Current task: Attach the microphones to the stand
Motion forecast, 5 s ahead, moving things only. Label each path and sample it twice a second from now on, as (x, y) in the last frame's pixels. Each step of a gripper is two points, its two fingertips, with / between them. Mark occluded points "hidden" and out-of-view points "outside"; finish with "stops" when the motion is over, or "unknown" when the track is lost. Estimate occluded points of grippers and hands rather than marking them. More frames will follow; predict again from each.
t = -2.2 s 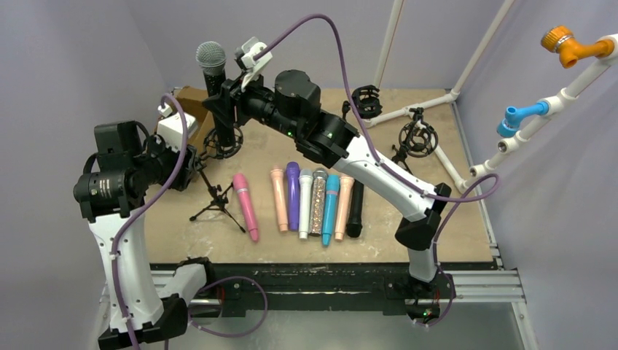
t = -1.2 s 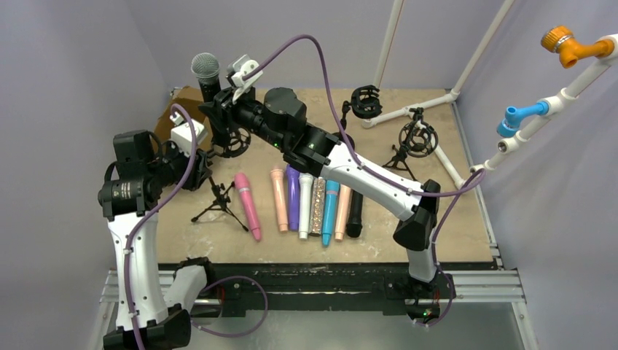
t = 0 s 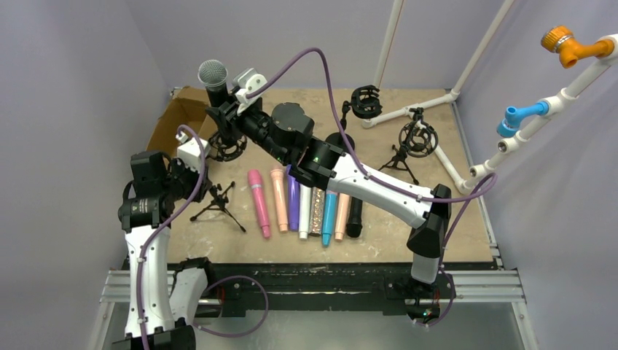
black microphone with silver mesh head: (218, 102) (215, 96) (211, 91) (213, 89) (220, 98) (225, 98) (221, 103) (215, 102) (206, 106) (204, 110) (204, 114)
robot's left gripper: (205, 179)/(211, 182) (208, 179)/(211, 180) (206, 180)/(216, 185) (205, 181)/(217, 185) (199, 182)/(212, 185) (194, 183)/(209, 187) (187, 180)/(216, 185) (180, 170)/(213, 177) (184, 171)/(215, 180) (197, 171)/(212, 177) (199, 168)/(205, 170)
robot's right gripper: (207, 107)/(219, 97) (201, 102)/(213, 93) (200, 97)/(212, 88) (198, 86)/(210, 77) (212, 106)/(224, 98) (212, 103)/(224, 95) (208, 110)/(220, 101) (203, 110)/(215, 101) (191, 118)/(202, 108) stops

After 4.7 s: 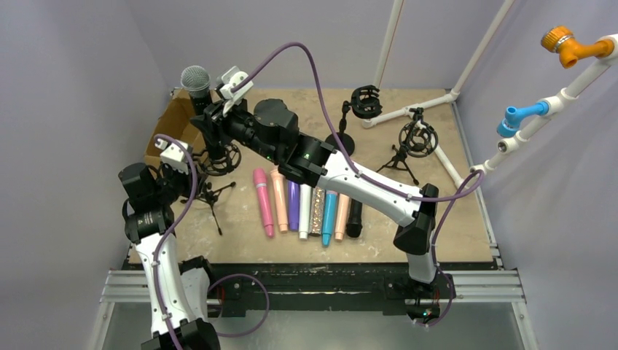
black microphone with silver mesh head: (204, 110) (204, 117) (206, 124) (207, 130) (208, 128) (204, 125) (220, 129) (224, 116) (237, 97) (248, 86) (242, 99)
black tripod stand with shock mount: (212, 182) (211, 181) (212, 181) (213, 180) (214, 179) (217, 176) (222, 171) (227, 153) (238, 133) (247, 120) (244, 129)
robot's left gripper: (199, 170)/(207, 172) (199, 167)/(204, 169) (199, 166)/(205, 168) (202, 165)/(207, 167) (204, 163)/(209, 165) (212, 160)/(216, 162) (215, 160)/(218, 161) (221, 142)/(224, 143) (244, 112)/(247, 114) (243, 96)/(261, 104) (221, 124)/(245, 127)
robot's right gripper: (192, 119)/(203, 109) (194, 124)/(205, 114) (196, 132)/(206, 123) (198, 152)/(221, 130) (198, 125)/(217, 108) (197, 121)/(213, 107) (204, 130)/(215, 120) (207, 119)/(218, 110) (232, 90)/(243, 84) (237, 81)/(249, 75) (223, 88)/(239, 79)

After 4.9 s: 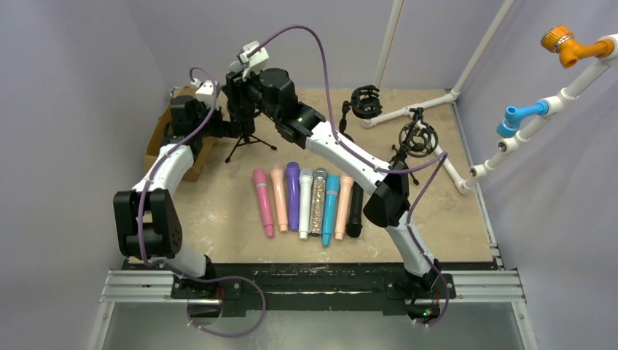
black round-base stand: (351, 121) (351, 121) (351, 121) (351, 121) (349, 121) (335, 121) (322, 121) (310, 121) stops
robot's left gripper: (222, 120)/(246, 124) (215, 137)/(240, 140) (207, 143)/(235, 145) (181, 140)/(212, 141) (182, 152)/(213, 154) (181, 158)/(212, 160) (183, 162)/(214, 164) (186, 167)/(216, 169) (185, 168)/(216, 170) (176, 159)/(209, 163) (167, 168)/(202, 171)
robot's right gripper: (224, 87)/(239, 79) (231, 99)/(259, 84) (254, 96)/(285, 84) (348, 86)/(376, 89) (353, 91)/(368, 91) (350, 94)/(355, 94) (331, 92)/(335, 91) (309, 95)/(319, 94) (309, 85)/(333, 83) (331, 176)/(345, 175) (326, 191)/(338, 191)

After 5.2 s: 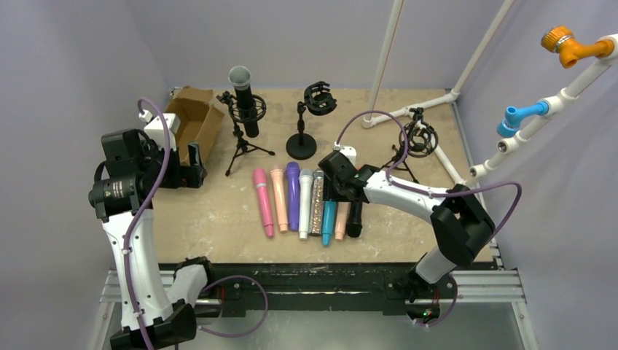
blue microphone: (330, 209) (330, 210) (332, 207) (318, 168) (297, 114) (289, 76) (302, 61) (314, 60) (315, 68) (314, 76) (314, 81)
robot's left gripper: (172, 169)/(206, 171) (174, 171)/(208, 173) (186, 173)/(217, 177) (202, 170)/(229, 181) (213, 171)/(236, 183) (217, 168)/(239, 182) (214, 164)/(237, 176) stops
robot's right gripper: (327, 195)/(340, 196) (326, 199)/(339, 200) (329, 200)/(338, 201) (318, 153)/(328, 154) (288, 90)/(300, 88) (300, 51)/(312, 48) (296, 55)/(306, 50) (309, 58)/(320, 53) (307, 68)/(317, 63) (307, 73)/(316, 68) (308, 81)/(319, 75)

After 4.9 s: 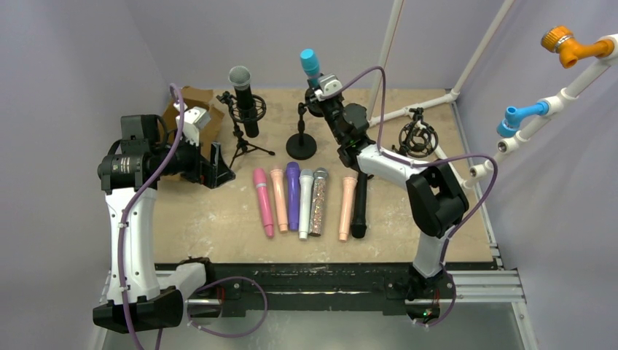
black tripod stand with shock mount: (408, 148) (408, 148) (408, 148) (408, 148) (408, 148) (408, 148) (406, 147) (400, 144) (394, 140) stops
robot's left gripper: (211, 163)/(235, 174) (209, 162)/(233, 173) (207, 163)/(232, 174) (206, 165)/(231, 176) (205, 165)/(231, 176) (205, 166)/(231, 178) (205, 168)/(230, 179) (203, 168)/(229, 179) stops
robot's right gripper: (308, 80)/(318, 75) (306, 84)/(331, 71) (355, 78)/(378, 78) (383, 117)/(401, 119) (401, 113)/(422, 117) (413, 102)/(435, 107) (403, 107)/(424, 111) (404, 107)/(416, 108) (392, 103)/(404, 104) (386, 102)/(408, 105) (361, 75)/(394, 78)

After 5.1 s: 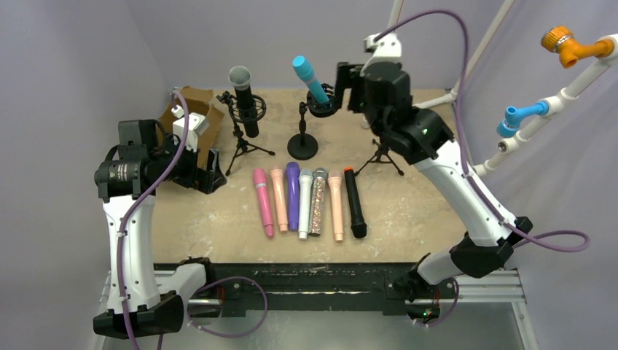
purple microphone: (294, 195) (294, 195) (294, 195) (289, 187) (284, 176) (270, 167) (255, 163) (249, 156) (287, 138) (378, 101) (407, 94)
pink microphone: (264, 202) (263, 202) (263, 203) (258, 204) (252, 205) (246, 206) (239, 211) (229, 215) (220, 219) (210, 223) (204, 227)
peach microphone: (280, 198) (278, 199) (276, 200) (271, 201) (266, 202) stops
robot's left gripper: (198, 167)/(226, 179) (192, 165)/(221, 175) (190, 167)/(220, 177) (192, 169)/(221, 179) (202, 176)/(228, 187) (231, 180)/(247, 196) (251, 183)/(261, 204) (249, 184)/(253, 191) (239, 175)/(255, 200) (223, 169)/(246, 191) (221, 167)/(245, 188)
robot's right gripper: (337, 86)/(370, 85) (285, 185)/(305, 178) (283, 191)/(296, 187) (284, 188)/(297, 185) (281, 179)/(289, 178) (263, 155)/(273, 154) (245, 153)/(256, 151) (239, 145)/(251, 142) (254, 141)/(265, 137) (392, 84)/(407, 85) (404, 85)/(419, 87)

